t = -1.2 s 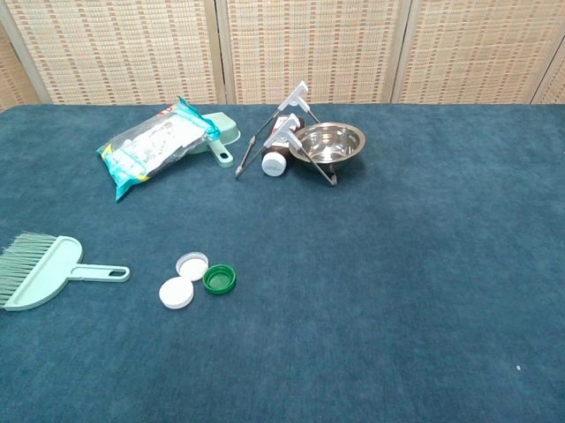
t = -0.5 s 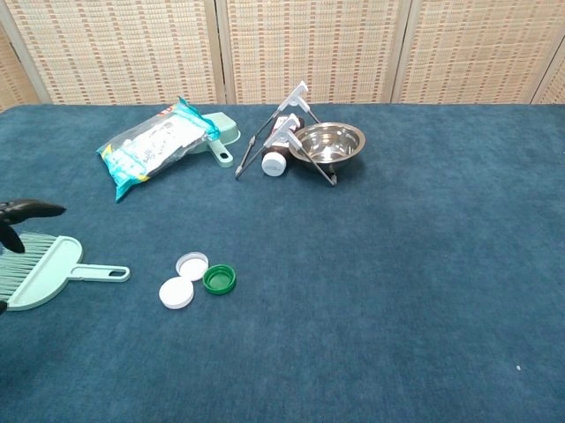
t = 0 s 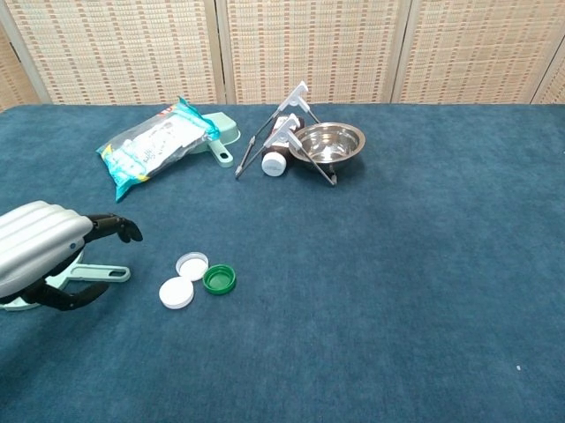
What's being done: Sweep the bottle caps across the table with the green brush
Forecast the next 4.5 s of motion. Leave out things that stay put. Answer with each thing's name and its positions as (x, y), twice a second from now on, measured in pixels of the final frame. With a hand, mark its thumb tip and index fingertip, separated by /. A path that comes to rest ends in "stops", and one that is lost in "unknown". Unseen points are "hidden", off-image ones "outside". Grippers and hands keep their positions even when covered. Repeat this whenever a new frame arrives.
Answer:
mint green hand brush: (46, 271) (46, 271) (48, 272) (80, 254) (119, 235) (163, 256) (226, 268) (214, 253) (110, 246) (71, 277)
solid white bottle cap: (177, 293) (177, 293) (177, 293) (177, 293) (177, 293) (182, 294) (236, 311) (275, 323) stops
translucent white bottle cap: (192, 266) (192, 266) (192, 266) (192, 266) (192, 266) (192, 266) (240, 265) (275, 264) stops
green bottle cap: (219, 279) (219, 279) (219, 279) (219, 279) (219, 279) (219, 279) (253, 286) (278, 291) stops
five-fingered robot hand: (107, 285)/(140, 239) (99, 283)/(122, 252) (99, 277)/(112, 257) (119, 235)/(124, 216) (133, 194)/(136, 176) (178, 216)/(182, 204) (249, 229)/(252, 213) (243, 220)/(246, 201) (148, 231)/(163, 206) (120, 275)/(151, 241)

